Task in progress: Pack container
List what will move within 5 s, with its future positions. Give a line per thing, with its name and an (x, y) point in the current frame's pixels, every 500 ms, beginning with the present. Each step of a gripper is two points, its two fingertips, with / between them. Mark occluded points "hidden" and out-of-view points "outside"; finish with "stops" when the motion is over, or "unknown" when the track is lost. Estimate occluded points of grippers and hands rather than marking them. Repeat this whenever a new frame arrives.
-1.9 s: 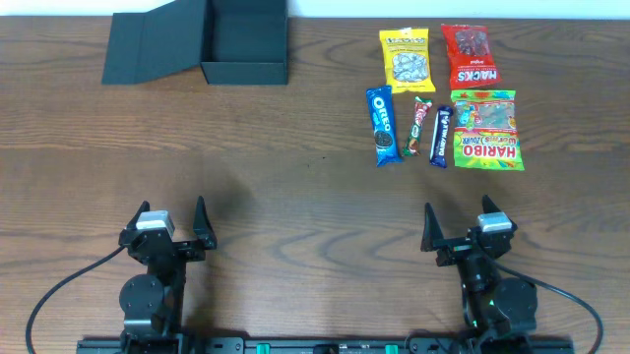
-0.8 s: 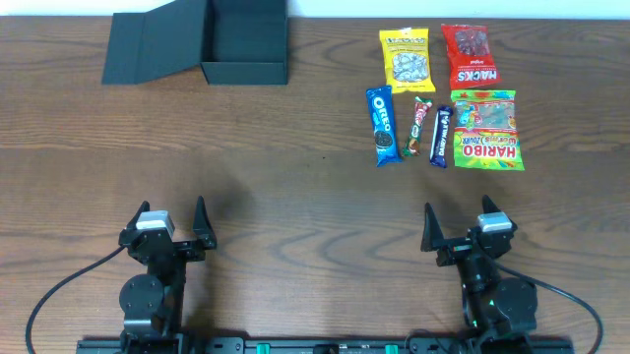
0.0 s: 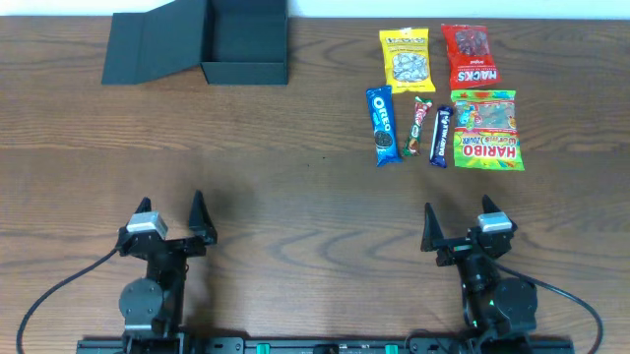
black box with hinged lid: (201, 41) (201, 41) (201, 41) (201, 41) (202, 56) (204, 80) (205, 94) (205, 94) (207, 90) (230, 91) (292, 117)
left gripper: (147, 198)/(198, 190) (138, 166)/(197, 163) (155, 20)/(212, 22) (222, 25)/(239, 48) (255, 45)/(256, 73) (266, 75)/(266, 97) (283, 69)/(283, 93) (293, 82)/(300, 97) (290, 110)/(302, 115) (282, 122)/(297, 127) (311, 181)/(325, 184)

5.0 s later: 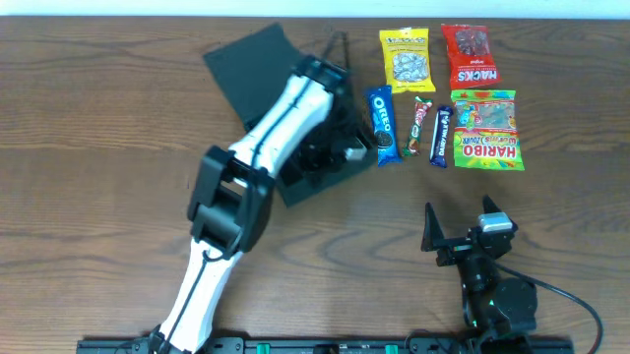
black box with hinged lid: (292, 117) (301, 120) (302, 120) (302, 120) (303, 117) (305, 116) (309, 117) stops
left gripper: (311, 181)/(325, 184) (321, 190)/(333, 195) (278, 130)/(309, 134) (261, 150)/(291, 152) (258, 150)/(281, 153) (256, 148)/(274, 150) (257, 150)/(274, 153) (266, 110)/(277, 125) (278, 59)/(280, 90) (287, 27)/(284, 68) (288, 33)/(284, 75)
right gripper: (428, 203)/(486, 196) (428, 203)/(486, 196) (428, 203)/(486, 196) (428, 203)/(486, 196) (428, 203)/(486, 196) (428, 203)/(486, 196) (428, 203)/(486, 196) (426, 203)/(482, 194) (422, 203)/(477, 191) (430, 199)/(477, 190) (469, 179)/(492, 151)

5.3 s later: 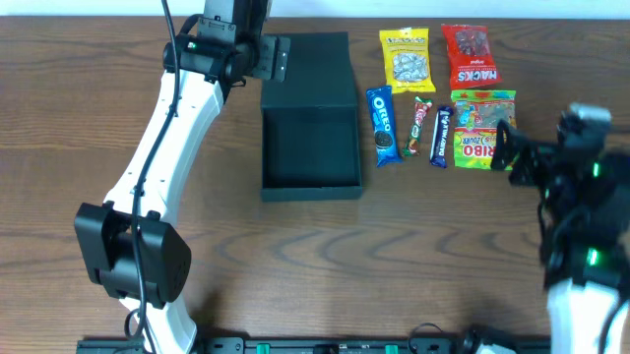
green Haribo candy bag: (486, 130) (486, 129) (485, 127) (482, 124) (482, 132) (481, 133) (480, 130) (487, 126) (491, 128) (481, 116) (434, 94)
left gripper: (287, 38)/(283, 81) (287, 46)/(282, 88) (288, 47)/(283, 88) (288, 47)/(283, 88) (288, 47)/(283, 88) (288, 47)/(283, 88) (288, 47)/(283, 88) (288, 47)/(283, 89) (288, 47)/(283, 89) (278, 38)/(274, 82) (251, 17)/(249, 65)
right gripper: (495, 166)/(502, 122) (481, 140)/(484, 108) (476, 140)/(478, 111) (484, 138)/(486, 110) (484, 133)/(487, 104) (478, 135)/(482, 105) (468, 139)/(472, 109) (457, 137)/(462, 103) (467, 140)/(471, 111) (464, 130)/(467, 104) (419, 111)/(422, 84)

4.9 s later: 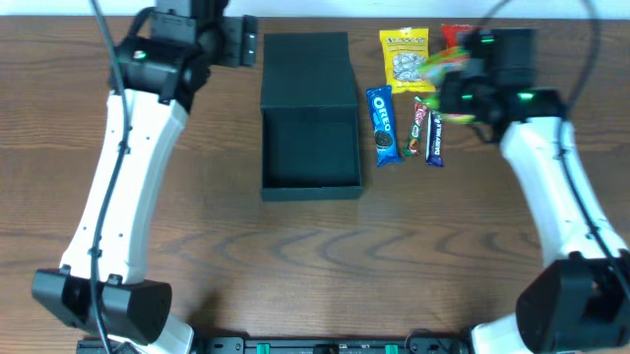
green Haribo candy bag: (453, 86) (381, 116) (310, 147) (305, 150) (306, 151) (306, 152) (305, 152) stops
left gripper: (256, 18)/(253, 66) (237, 14)/(237, 63) (218, 11)/(221, 61) (222, 51)/(225, 88) (228, 94)/(230, 117) (234, 132)/(236, 143) (238, 136)/(240, 146) (244, 144)/(245, 152) (252, 146)/(253, 155) (255, 147)/(256, 155) (259, 148)/(259, 156)
right gripper: (440, 104)/(443, 79) (363, 128)/(365, 99) (286, 153)/(287, 120) (285, 161)/(283, 129) (291, 167)/(285, 138) (296, 174)/(286, 146) (300, 170)/(290, 144) (312, 158)/(302, 132) (319, 159)/(310, 133) (315, 163)/(305, 137) (311, 168)/(301, 141)

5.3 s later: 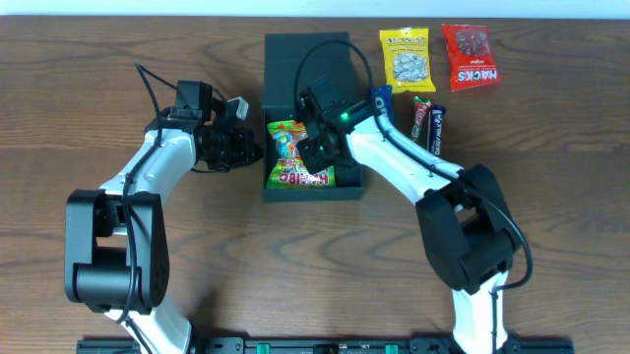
blue Oreo pack: (383, 126) (383, 126) (383, 126) (383, 126) (383, 126) (383, 126) (383, 126) (387, 127) (384, 103) (351, 134) (342, 149)
right gripper: (308, 171)/(297, 144) (299, 175)/(287, 148) (293, 173)/(282, 147) (295, 157)/(283, 130) (291, 159)/(280, 131) (358, 115)/(353, 82) (373, 118)/(393, 108) (374, 129)/(397, 124) (371, 108)/(394, 103) (338, 135)/(363, 130) (351, 120)/(360, 98)

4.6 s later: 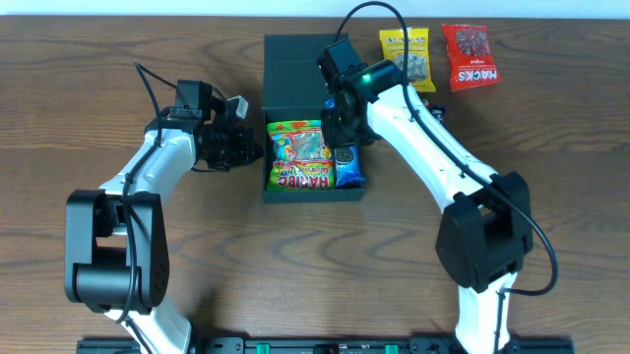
yellow Hacks candy bag: (407, 61) (407, 61) (407, 61) (407, 61) (407, 52) (407, 33) (369, 81) (321, 146) (299, 166) (298, 160) (299, 160)
left gripper: (261, 148)/(261, 156) (261, 148)/(261, 156) (261, 148)/(261, 156) (261, 148)/(261, 156) (256, 144)/(256, 152) (245, 134)/(245, 142) (211, 106)/(212, 115) (173, 75)/(174, 83) (160, 68)/(160, 76) stops
right gripper: (330, 143)/(355, 139) (356, 114)/(362, 88) (402, 82)/(401, 46) (413, 79)/(413, 46) (410, 76)/(408, 48) (420, 52)/(416, 22) (384, 89)/(378, 64) (336, 142)/(329, 123) (315, 161)/(307, 144) (313, 154)/(305, 138) (313, 155)/(303, 126)

